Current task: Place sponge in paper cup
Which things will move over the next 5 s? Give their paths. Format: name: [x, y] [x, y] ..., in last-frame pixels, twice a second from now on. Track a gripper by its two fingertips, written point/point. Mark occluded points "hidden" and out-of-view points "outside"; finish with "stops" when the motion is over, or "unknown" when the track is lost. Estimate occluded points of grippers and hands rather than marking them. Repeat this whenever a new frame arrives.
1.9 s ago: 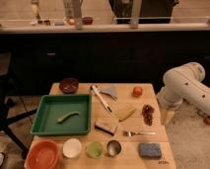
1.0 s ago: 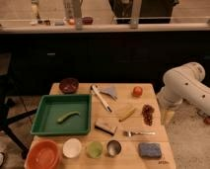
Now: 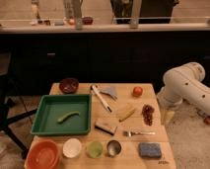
robot's right gripper: [162, 123]/[156, 99] [162, 123]/[156, 99] [168, 133]/[162, 107] [167, 146]/[161, 119] [163, 151]/[156, 124] [163, 152]/[157, 125] [161, 157]/[157, 130] [155, 159]/[151, 133] [153, 161]/[149, 135] [155, 163]/[150, 137] [154, 157]/[152, 144]

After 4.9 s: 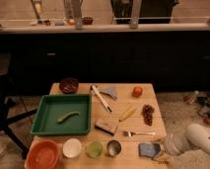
blue sponge: [150, 150] [150, 152] [149, 149] [149, 147] [146, 146] [136, 143] [122, 141] [107, 140] [95, 140] [86, 142] [83, 142]
robot's right gripper: [154, 159]/[151, 143] [154, 153]/[154, 150] [155, 148]/[155, 147] [153, 147]/[152, 145] [152, 147]/[152, 145] [141, 141]/[141, 140] [125, 138]/[124, 136] [112, 137]/[111, 135] [99, 137]/[98, 135] [90, 138]/[89, 137] [87, 138]/[86, 137]

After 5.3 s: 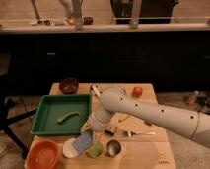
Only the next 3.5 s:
blue sponge: [83, 142] [74, 139] [71, 140] [72, 142] [72, 145] [69, 146] stops
robot's right gripper: [87, 138]/[86, 137] [82, 135]/[81, 134] [70, 135]/[69, 135] [73, 139]/[72, 138] [75, 142]/[73, 141] [72, 143]/[70, 143] [75, 145]/[66, 142] [83, 147]/[60, 139]

